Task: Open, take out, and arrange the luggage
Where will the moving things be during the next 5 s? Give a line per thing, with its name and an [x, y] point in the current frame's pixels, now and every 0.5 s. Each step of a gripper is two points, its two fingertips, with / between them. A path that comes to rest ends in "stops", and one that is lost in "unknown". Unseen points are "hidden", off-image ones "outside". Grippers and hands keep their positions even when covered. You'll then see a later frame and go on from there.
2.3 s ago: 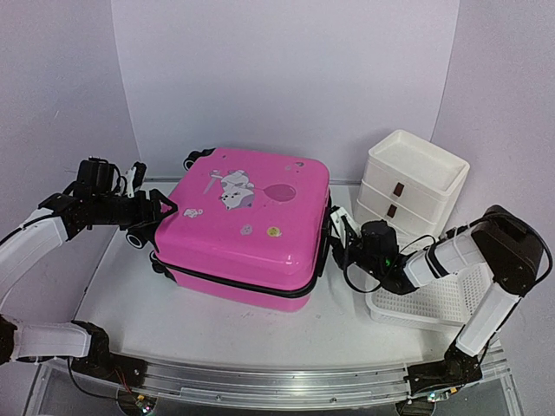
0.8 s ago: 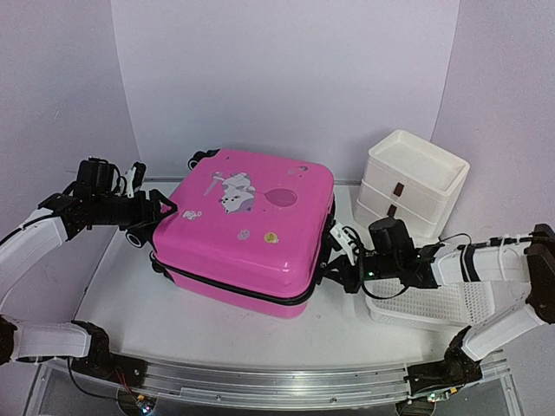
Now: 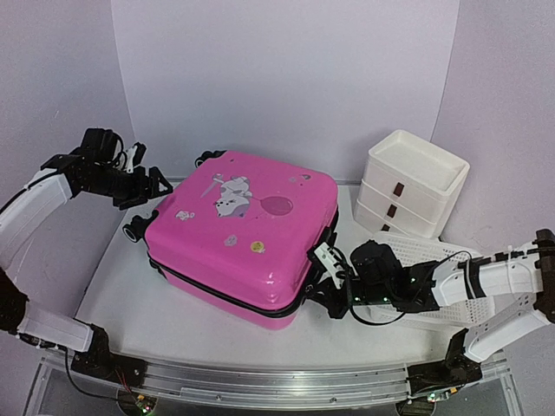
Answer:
pink suitcase: [242, 236] [233, 227] [231, 223] [230, 219] [228, 219] [229, 215] [231, 214] [235, 219] [234, 222] [231, 221] [225, 220]
robot's left gripper: [148, 200]/[172, 191] [145, 218]/[168, 211] [149, 226]/[170, 219] [149, 227]/[170, 220] [146, 226]/[167, 219] [156, 233]/[177, 225] [172, 244]/[195, 238] [166, 240]/[193, 245] [230, 208]/[249, 244] [277, 213]/[289, 252] [280, 213]/[295, 241]
robot's right gripper: [309, 292]/[309, 292] [307, 269]/[307, 269] [308, 227]/[308, 227] [315, 265]/[315, 265] [306, 266]/[307, 266] [314, 237]/[314, 237] [324, 230]/[324, 230] [332, 251]/[332, 251] [323, 257]/[324, 257] [322, 259]/[322, 259] [299, 268]/[299, 268]

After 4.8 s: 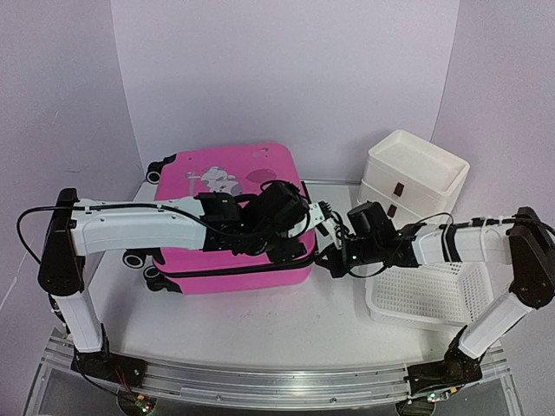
pink suitcase: [230, 220] [220, 219] [219, 220] [223, 220] [227, 220] [230, 219] [235, 216] [239, 213] [239, 213] [239, 218] [238, 220]
robot's left gripper: [280, 213]/[295, 245] [268, 208]/[291, 240] [122, 196]/[154, 201] [137, 227]/[164, 230] [149, 223]/[176, 221] [138, 211]/[169, 208] [143, 228]/[172, 224] [169, 239]/[190, 235] [173, 258]/[196, 258] [184, 265]/[195, 265] [181, 259]/[193, 257]
robot's right gripper: [315, 261]/[315, 261] [295, 269]/[295, 269] [295, 268]/[295, 268] [298, 266]/[298, 266] [298, 280]/[298, 279] [304, 271]/[304, 271] [319, 266]/[319, 266] [330, 237]/[330, 237] [327, 238]/[327, 238] [332, 234]/[332, 234] [327, 246]/[327, 246]

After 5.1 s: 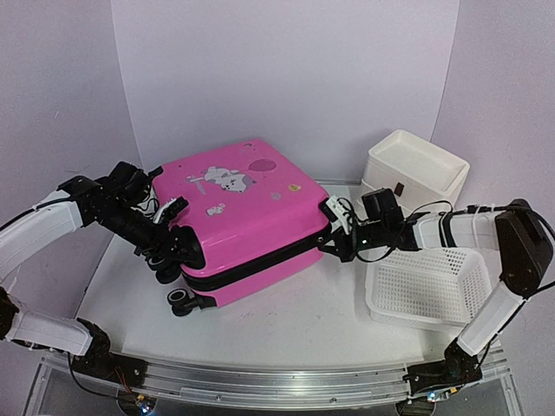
pink suitcase: [238, 221] [241, 218] [244, 215] [244, 212] [244, 209] [244, 209] [245, 205] [239, 207] [235, 209] stops
robot's left gripper: [183, 259]/[195, 256] [204, 263]/[218, 256] [212, 260]/[226, 253] [202, 219]/[228, 211] [136, 177]/[162, 167] [151, 186]/[171, 180] [155, 202]/[177, 199] [183, 240]/[208, 241] [274, 265]/[302, 265] [297, 261]/[303, 260] [294, 258]/[298, 257]
robot's right gripper: [318, 247]/[318, 247] [254, 281]/[254, 281] [236, 287]/[236, 286] [261, 270]/[261, 270] [279, 259]/[279, 259] [280, 257]/[280, 257] [301, 243]/[301, 242] [307, 230]/[307, 230] [307, 230]/[307, 230] [309, 236]/[309, 236] [302, 251]/[302, 251]

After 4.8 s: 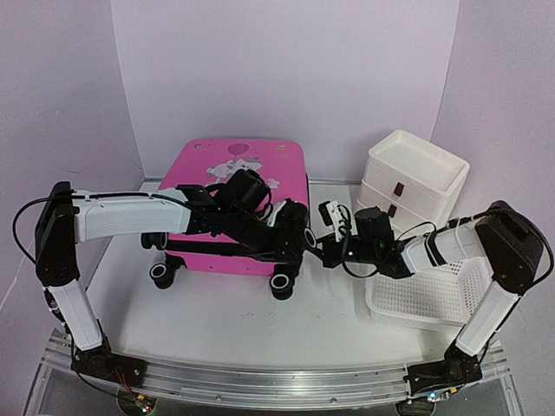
pink suitcase: [235, 209] [233, 208] [233, 208] [233, 208] [235, 208] [232, 210] [232, 210] [237, 210] [255, 211] [280, 211] [279, 211]
robot's left gripper: [295, 258]/[299, 258] [290, 257]/[294, 257] [287, 258]/[291, 259] [286, 254]/[296, 255] [284, 251]/[304, 252] [208, 216]/[234, 215] [122, 223]/[152, 214] [151, 235]/[164, 230] [203, 254]/[216, 246] [248, 256]/[263, 247] [239, 257]/[259, 248]
robot's right gripper: [307, 246]/[307, 246] [292, 255]/[292, 255] [292, 256]/[292, 256] [287, 264]/[289, 262] [292, 259]/[292, 259] [283, 267]/[283, 267] [283, 268]/[283, 267] [284, 267]/[284, 267] [263, 265]/[263, 265] [250, 275]/[250, 275] [251, 277]/[251, 277]

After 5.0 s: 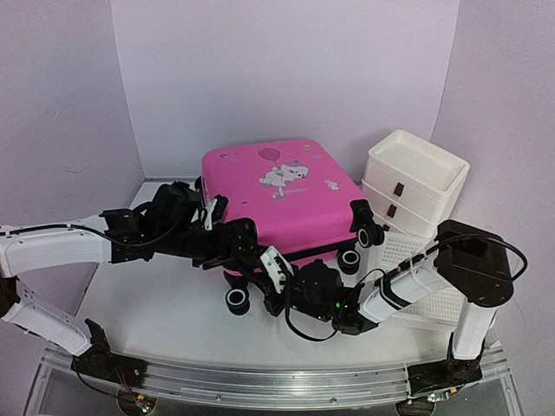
pink suitcase: [279, 211] [279, 211] [279, 211] [285, 212] [285, 212] [284, 212] [284, 212] [280, 212] [244, 208] [231, 206] [231, 206]
robot's left gripper: [235, 255]/[257, 247] [167, 214]/[182, 199] [201, 244]/[211, 233] [211, 236]/[217, 231] [199, 253]/[208, 244] [177, 238]/[191, 225] [215, 233]/[238, 229] [223, 248]/[247, 249] [151, 239]/[180, 234] [163, 272]/[192, 266] [178, 275]/[202, 260]
robot's right gripper: [251, 277]/[251, 277] [249, 278]/[249, 278] [237, 280]/[237, 280] [221, 272]/[221, 272] [195, 301]/[210, 283] [274, 289]/[303, 253] [362, 216]/[390, 222] [347, 237]/[359, 241] [240, 271]/[267, 271] [269, 270]/[297, 250] [295, 163]/[323, 167]

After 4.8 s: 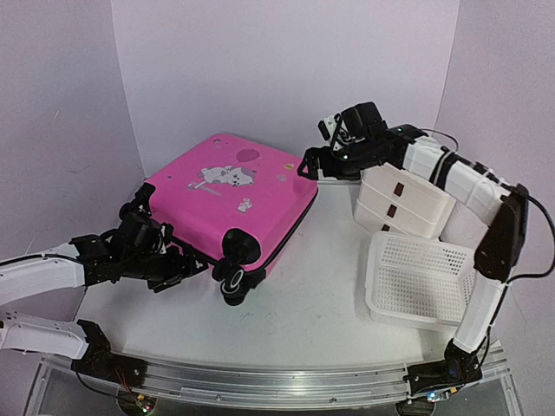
pink suitcase: [231, 206] [231, 206] [229, 203] [228, 195] [228, 193] [228, 193] [228, 193] [225, 193] stops
robot's left gripper: [179, 278]/[206, 265] [167, 267]/[189, 249] [148, 242]/[173, 229] [129, 197]/[156, 189] [128, 201]/[151, 183] [143, 234]/[145, 198] [152, 235]/[149, 204] [146, 220]/[146, 205] [137, 186]/[137, 170] [129, 123]/[129, 123] [137, 124]/[137, 106]
robot's right gripper: [300, 173]/[330, 174] [289, 161]/[312, 167] [296, 172]/[313, 178] [242, 251]/[267, 253] [296, 216]/[324, 219] [300, 230]/[330, 232] [305, 234]/[335, 234] [312, 215]/[344, 217] [299, 214]/[328, 213] [289, 203]/[314, 189] [276, 203]/[300, 188]

